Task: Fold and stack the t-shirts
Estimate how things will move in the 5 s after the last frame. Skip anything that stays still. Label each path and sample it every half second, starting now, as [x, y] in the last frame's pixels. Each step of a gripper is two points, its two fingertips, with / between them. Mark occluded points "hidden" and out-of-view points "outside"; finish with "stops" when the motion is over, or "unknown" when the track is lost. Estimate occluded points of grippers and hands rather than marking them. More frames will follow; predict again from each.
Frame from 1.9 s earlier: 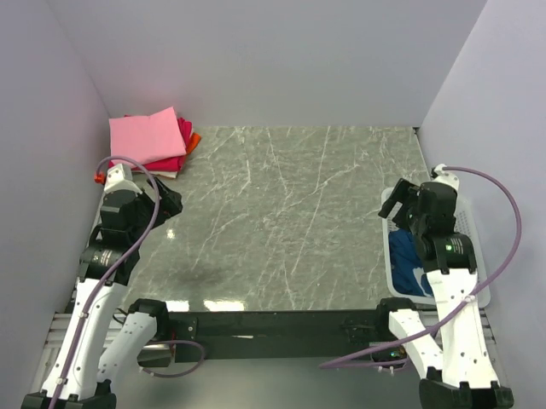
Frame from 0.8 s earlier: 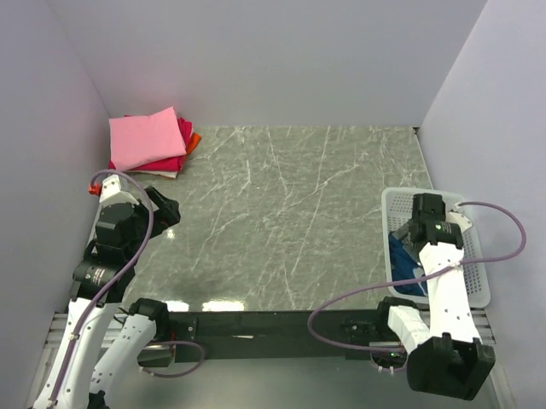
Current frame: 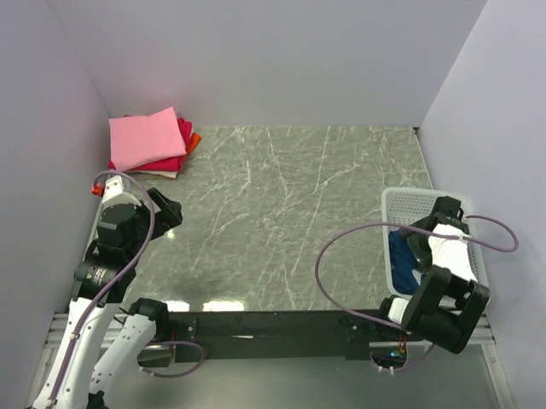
blue t-shirt with cartoon print: [416, 262] [410, 254] [413, 187] [330, 196] [265, 228] stops
robot's left gripper: [151, 217]/[179, 204] [148, 217]/[175, 203] [151, 217]/[177, 203] [153, 217]/[179, 204] [153, 220]/[178, 206] [176, 218]/[200, 203] [207, 217]/[229, 204] [229, 214]/[248, 205] [243, 206]/[243, 206] [167, 133]/[167, 133] [162, 224]/[182, 207]
robot's right gripper: [404, 244]/[418, 267] [412, 241]/[412, 241] [436, 158]/[436, 159] [329, 120]/[330, 120] [325, 173]/[350, 186] [300, 212]/[322, 218] [287, 228]/[305, 230] [288, 231]/[298, 233] [291, 219]/[291, 219] [333, 161]/[334, 161] [327, 248]/[343, 256]

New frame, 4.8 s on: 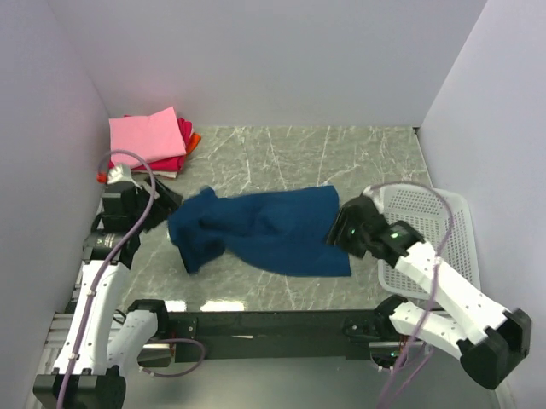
robot's left gripper: [162, 211]/[180, 195] [163, 221]/[183, 207] [173, 241]/[191, 227] [178, 242]/[196, 228] [179, 241]/[197, 227] [179, 240]/[197, 226] [182, 224]/[200, 212] [197, 192]/[216, 183] [177, 241]/[193, 228] [177, 261]/[189, 247] [174, 275]/[183, 262]
robot's right gripper: [325, 239]/[341, 246] [316, 229]/[332, 237] [317, 247]/[333, 255] [341, 245]/[354, 252] [344, 244]/[352, 248] [344, 243]/[345, 243] [353, 238]/[353, 238] [362, 228]/[362, 228] [361, 232]/[361, 232] [357, 232]/[357, 232] [355, 234]/[355, 234]

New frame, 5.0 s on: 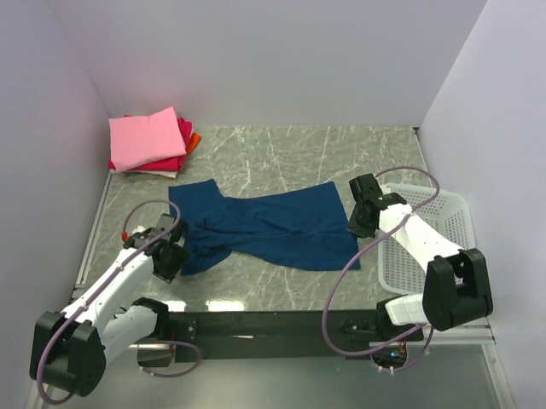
blue t-shirt with cartoon print: [269, 228] [269, 228] [269, 228] [270, 223] [252, 187] [250, 177] [260, 186] [248, 133] [241, 160] [239, 220] [249, 237]
robot's left gripper: [174, 275]/[183, 262] [176, 280]/[182, 271] [183, 274]/[186, 268] [180, 250]/[180, 250] [118, 157]/[118, 157] [66, 113]/[66, 113] [151, 91]/[151, 91] [159, 32]/[159, 32] [81, 42]/[81, 42] [24, 62]/[24, 62] [197, 80]/[202, 80]
robot's right gripper: [355, 234]/[355, 234] [357, 230]/[357, 230] [357, 230]/[357, 230] [358, 217]/[358, 217] [376, 153]/[376, 153] [423, 129]/[423, 129] [368, 134]/[368, 134] [370, 88]/[370, 88] [411, 115]/[411, 115] [447, 131]/[447, 131] [377, 120]/[377, 120]

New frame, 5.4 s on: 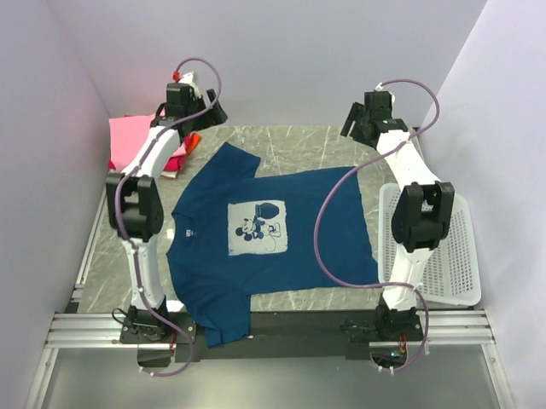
blue t-shirt with cartoon print: [261, 239] [262, 240] [262, 240] [264, 227] [266, 210] [265, 199] stops
robot's left gripper: [205, 123]/[227, 116] [192, 178]/[214, 168] [196, 227]/[217, 215] [206, 212]/[226, 200] [214, 181]/[233, 170] [209, 174]/[228, 165] [186, 178]/[209, 167] [170, 243]/[190, 229] [177, 266]/[195, 252] [182, 255]/[199, 241] [177, 272]/[188, 259]
robot's right gripper: [346, 133]/[366, 140] [320, 171]/[341, 178] [318, 205]/[337, 213] [313, 215]/[331, 223] [314, 195]/[331, 203] [319, 182]/[335, 190] [317, 172]/[335, 180] [298, 201]/[316, 208] [301, 211]/[319, 218] [304, 205]/[322, 211] [303, 199]/[322, 204]

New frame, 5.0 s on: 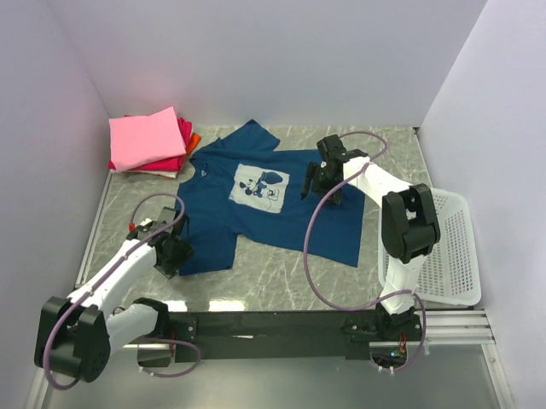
robot's left gripper: [177, 272]/[188, 259] [176, 283]/[185, 272] [181, 269]/[183, 267] [186, 263]/[186, 263] [182, 256]/[182, 256] [177, 256]/[177, 256] [176, 257]/[176, 257] [175, 256]/[175, 256] [170, 251]/[170, 251] [161, 261]/[161, 261] [175, 233]/[175, 233]
robot's right gripper: [303, 199]/[322, 204] [306, 205]/[325, 210] [309, 203]/[328, 208] [320, 216]/[339, 221] [334, 248]/[351, 253] [343, 256]/[356, 260] [348, 261]/[360, 266] [348, 259]/[358, 263] [351, 262]/[351, 262] [352, 275]/[352, 275] [351, 275]/[351, 275]

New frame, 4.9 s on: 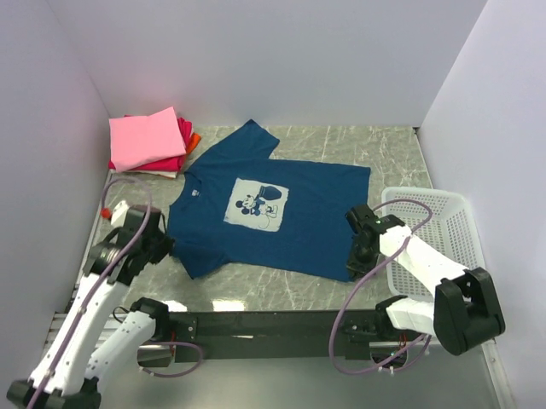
blue t-shirt with cartoon print: [264, 210] [268, 205] [267, 195] [266, 192] stops
robot's left gripper: [171, 243]/[171, 243] [188, 201]/[188, 201] [201, 169]/[201, 169] [198, 157]/[198, 157] [201, 152]/[201, 152] [191, 146]/[205, 136] [193, 177]/[209, 166] [191, 194]/[207, 183] [187, 197]/[204, 186] [182, 199]/[198, 187] [188, 200]/[203, 188]
robot's right gripper: [352, 277]/[352, 277] [349, 259]/[349, 259] [355, 239]/[355, 239] [357, 226]/[357, 226] [356, 220]/[356, 220] [353, 194]/[366, 201] [344, 209]/[356, 215] [339, 208]/[351, 213] [343, 192]/[355, 197] [346, 212]/[357, 217] [343, 222]/[353, 226]

